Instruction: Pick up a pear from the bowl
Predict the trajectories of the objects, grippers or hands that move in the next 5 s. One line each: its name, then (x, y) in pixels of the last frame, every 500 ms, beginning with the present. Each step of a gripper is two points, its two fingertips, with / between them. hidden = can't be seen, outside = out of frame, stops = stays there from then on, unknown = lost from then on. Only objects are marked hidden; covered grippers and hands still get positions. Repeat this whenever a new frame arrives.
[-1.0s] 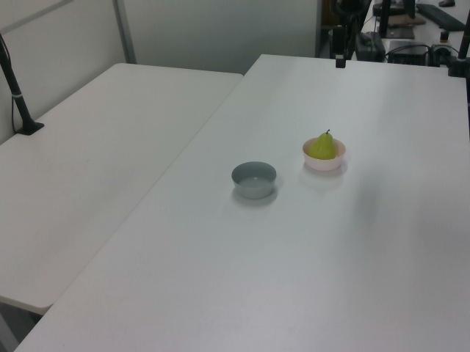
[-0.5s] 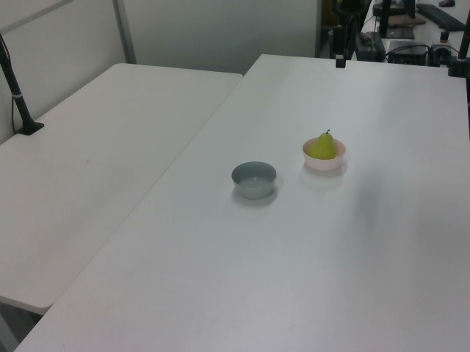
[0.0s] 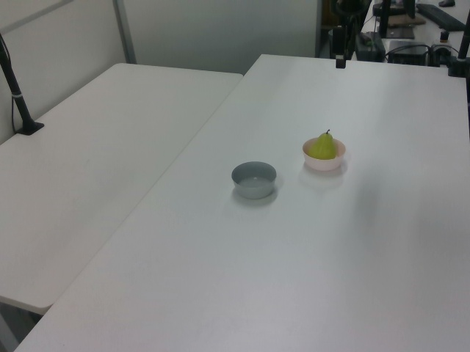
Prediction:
green pear: (323, 148) (323, 148) (323, 148) (323, 148) (323, 148) (323, 148) (323, 148) (323, 148) (322, 137) (323, 110) (334, 78)
gripper: (350, 52)/(341, 68) (342, 60)/(336, 76) (333, 85)/(329, 102) (325, 115)/(323, 132) (326, 130)/(324, 148) (324, 141)/(323, 158) (325, 144)/(324, 160) (325, 144)/(324, 160) (322, 136)/(321, 151) (327, 102)/(326, 116) (336, 74)/(332, 87)

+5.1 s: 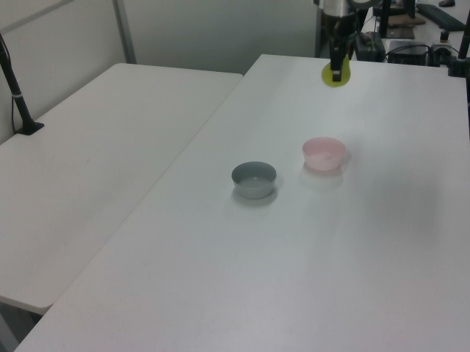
green pear: (337, 72) (343, 66) (333, 91) (330, 108) (330, 113) stops
gripper: (341, 68)/(337, 81) (346, 62)/(342, 74) (337, 89)/(333, 101) (334, 107)/(330, 119) (334, 108)/(330, 121) (334, 105)/(329, 120) (335, 78)/(329, 93) (330, 72)/(321, 88) (341, 62)/(334, 78) (347, 54)/(340, 70) (348, 53)/(340, 68)

